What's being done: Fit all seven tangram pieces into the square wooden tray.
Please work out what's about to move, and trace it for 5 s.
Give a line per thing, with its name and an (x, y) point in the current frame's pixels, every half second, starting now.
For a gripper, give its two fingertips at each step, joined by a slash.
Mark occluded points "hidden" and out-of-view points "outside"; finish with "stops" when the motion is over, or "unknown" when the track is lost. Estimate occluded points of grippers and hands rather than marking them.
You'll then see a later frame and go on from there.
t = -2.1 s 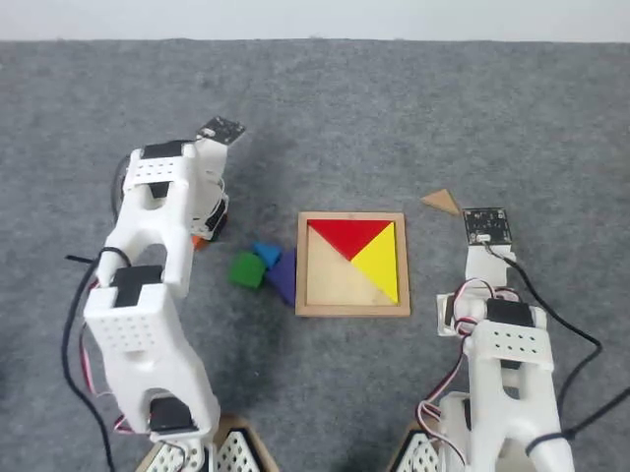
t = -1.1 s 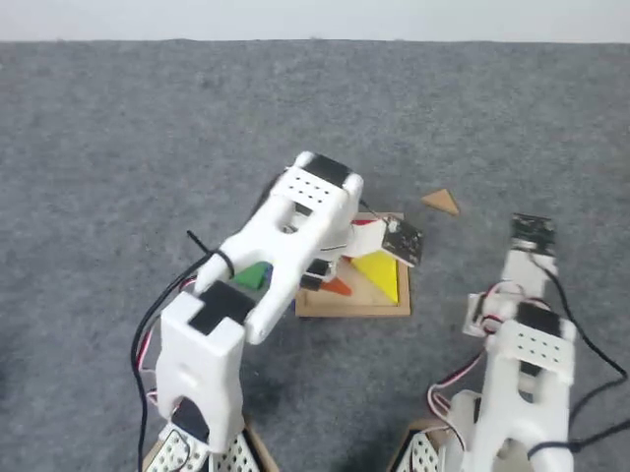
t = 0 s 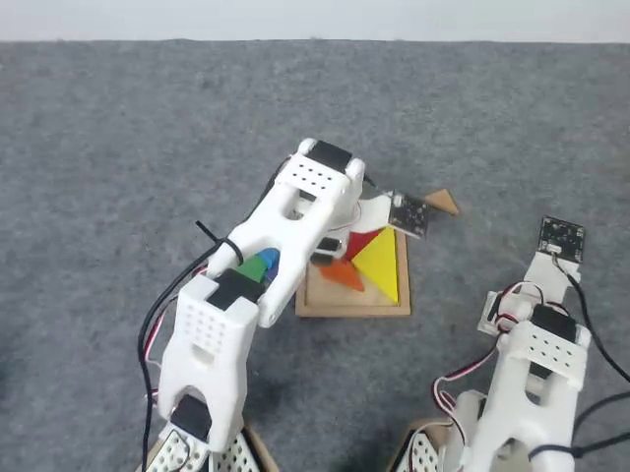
orange parallelogram piece: (340, 273) (340, 272) (338, 268) (331, 255) (330, 247) stops
left gripper: (321, 265)/(326, 252) (329, 259)/(331, 249) (324, 276)/(326, 264) (313, 254)/(312, 243) (310, 235)/(307, 225) (266, 223)/(257, 216) (222, 264)/(211, 261) (194, 260)/(183, 261) (183, 259)/(172, 261) stops
right gripper: (506, 328)/(519, 332) (507, 329)/(520, 333) (510, 330)/(523, 334) (510, 330)/(522, 334) (508, 329)/(521, 333) (500, 324)/(513, 328) (461, 300)/(474, 299) (368, 269)/(384, 262) (324, 256)/(345, 244) (311, 256)/(341, 240) (314, 256)/(339, 241)

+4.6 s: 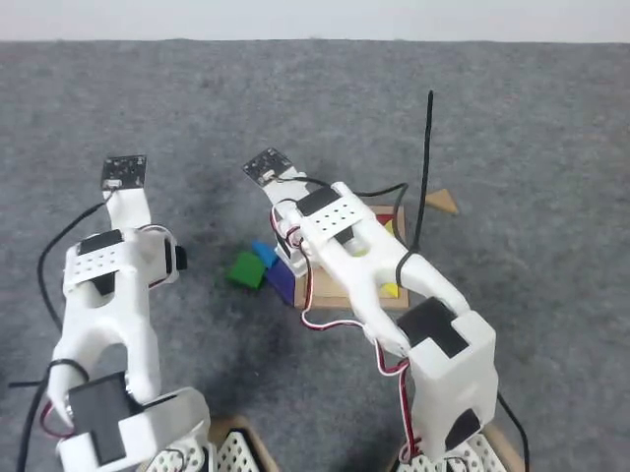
orange parallelogram piece: (330, 245) (330, 245) (336, 245) (347, 246) (398, 259) (476, 280) (524, 299) hidden hidden (528, 299) hidden
right gripper: (309, 256)/(340, 239) (315, 256)/(339, 241) (324, 255)/(345, 242) (335, 251)/(356, 241) (387, 260)/(408, 255) (466, 276)/(488, 278) (509, 286)/(535, 290) (506, 289)/(533, 292) (509, 291)/(535, 294) (509, 284)/(535, 288) (502, 275)/(529, 277)

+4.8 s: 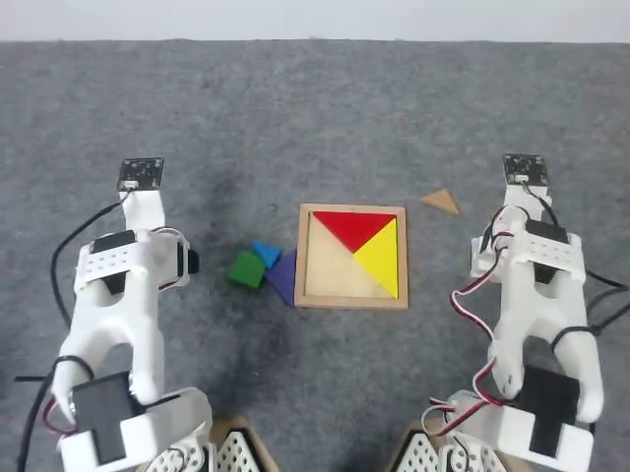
orange parallelogram piece: hidden hidden (531, 291) hidden hidden hidden (537, 274) hidden (554, 273) (569, 269) (577, 269)
right gripper: (498, 274)/(526, 275) (508, 276)/(534, 280) (518, 278)/(542, 284) (493, 282)/(520, 282) (497, 277)/(524, 279) (514, 276)/(539, 282) (520, 268)/(542, 282) (524, 263)/(547, 281) (537, 271)/(560, 287) (562, 265)/(583, 280) (574, 246)/(595, 262)

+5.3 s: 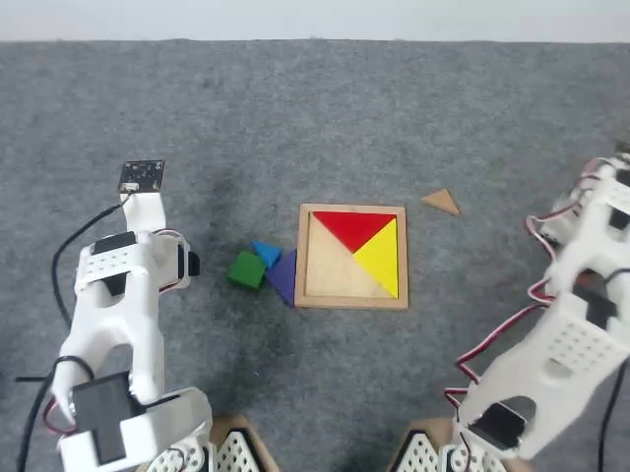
orange parallelogram piece: (581, 272) hidden hidden hidden hidden hidden hidden hidden (333, 243) stops
large red triangle: (354, 226) (354, 226) (354, 226) (354, 226) (354, 226) (354, 226) hidden hidden hidden hidden (364, 218)
right gripper: (561, 245)/(583, 260) (579, 265)/(600, 282) (589, 276)/(608, 293) (573, 272)/(593, 288) (575, 271)/(594, 287) (577, 271)/(596, 286) (491, 262)/(511, 269) (383, 251)/(404, 247) (319, 251)/(341, 237) (320, 255)/(341, 239) (317, 256)/(339, 239)

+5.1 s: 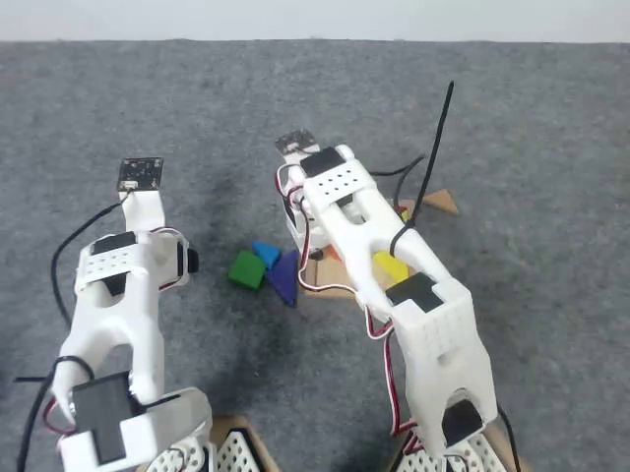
orange parallelogram piece: (337, 242) (340, 244) (340, 244) (340, 244) (341, 245) (336, 222) stops
left gripper: (196, 263)/(184, 264) (196, 263)/(184, 264) (209, 244)/(197, 243) (308, 260)/(298, 253) (342, 261)/(333, 253) (320, 237)/(311, 230) (317, 225)/(307, 219) (268, 234)/(257, 229) (243, 241)/(232, 237) (237, 243)/(226, 240) (238, 244)/(226, 241)
right gripper: (316, 256)/(339, 239) (317, 236)/(340, 225) (396, 246)/(416, 239) (463, 304)/(484, 302) (466, 304)/(487, 302) (466, 304)/(487, 302) (466, 304)/(487, 302) (468, 298)/(490, 297) (445, 243)/(467, 236) (434, 214)/(455, 204) (437, 212)/(454, 200)

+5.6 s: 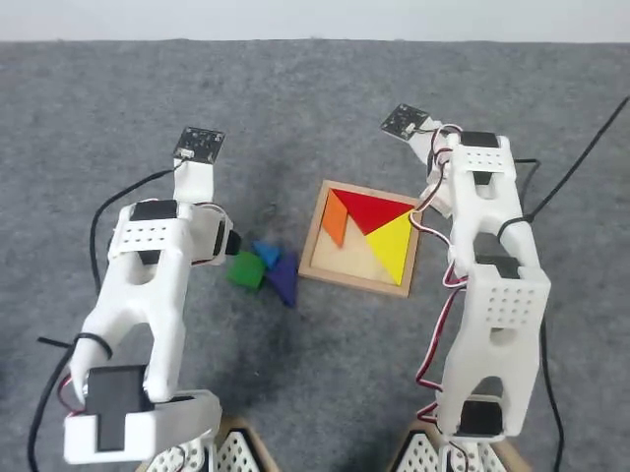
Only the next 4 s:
right gripper: (439, 209)/(453, 197) (403, 220)/(418, 209) (367, 230)/(384, 221) (344, 237)/(362, 229) (342, 235)/(362, 228) (350, 231)/(369, 225) (352, 230)/(371, 223) (346, 232)/(364, 225) (331, 248)/(349, 239)

